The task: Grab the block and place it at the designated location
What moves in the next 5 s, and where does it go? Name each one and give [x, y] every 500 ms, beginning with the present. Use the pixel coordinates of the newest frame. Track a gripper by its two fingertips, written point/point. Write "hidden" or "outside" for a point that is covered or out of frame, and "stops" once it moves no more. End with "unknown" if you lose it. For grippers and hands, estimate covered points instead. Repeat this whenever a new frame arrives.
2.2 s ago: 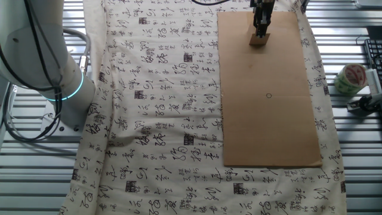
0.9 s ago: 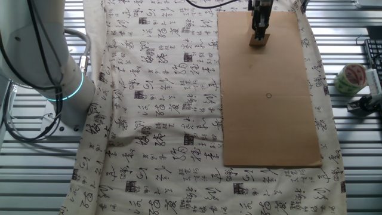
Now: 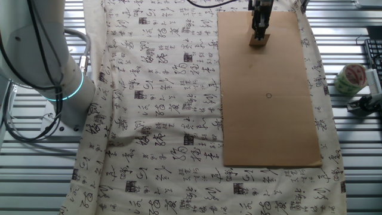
brown cardboard block: [258, 30] [258, 30] [258, 30] [259, 29] [260, 27] [261, 25] [262, 24] [263, 27] [263, 32] [263, 37] [263, 41]
gripper: [257, 28]/[257, 41] [257, 28]/[257, 41] [257, 28]/[258, 41] [258, 26]/[259, 39] [259, 25]/[259, 37] [260, 23]/[260, 35] [261, 23]/[261, 36] [262, 26]/[262, 39] [261, 30]/[262, 43] [260, 34]/[262, 48] [260, 38]/[262, 52]

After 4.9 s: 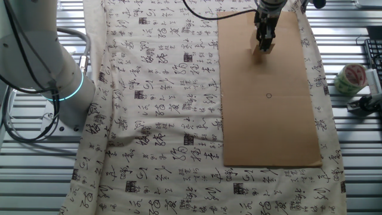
brown cardboard block: [263, 40] [262, 43] [262, 47] [262, 50] [262, 55] [261, 59] stops
gripper: [260, 38]/[262, 52] [260, 43]/[262, 57] [259, 45]/[262, 59] [260, 47]/[261, 62] [260, 52]/[260, 66] [260, 54]/[260, 69] stops

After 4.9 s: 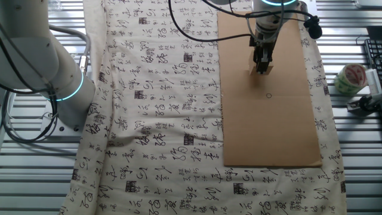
brown cardboard block: [261, 62] [261, 62] [261, 62] [260, 63] [260, 63] [260, 63] [260, 63] [261, 64] [263, 67] [266, 70] [269, 74]
gripper: [259, 57]/[259, 72] [259, 57]/[259, 72] [259, 57]/[259, 72] [259, 58]/[259, 72] [260, 58]/[259, 72] [259, 57]/[259, 72] [259, 57]/[259, 72] [260, 57]/[259, 72] [262, 60]/[261, 75] [265, 65]/[265, 79] [268, 68]/[269, 83]

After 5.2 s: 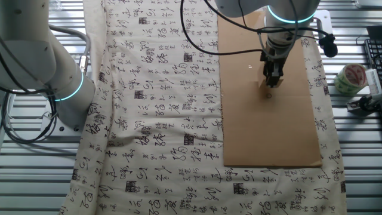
brown cardboard block: [270, 76] [271, 81] [272, 83] [272, 87] [272, 89] [274, 89] [274, 90] stops
gripper: [268, 70]/[269, 85] [268, 74]/[269, 89] [269, 77]/[271, 93] [269, 80]/[271, 96] [269, 81]/[271, 97] [271, 82]/[273, 97] [270, 83]/[273, 98] stops

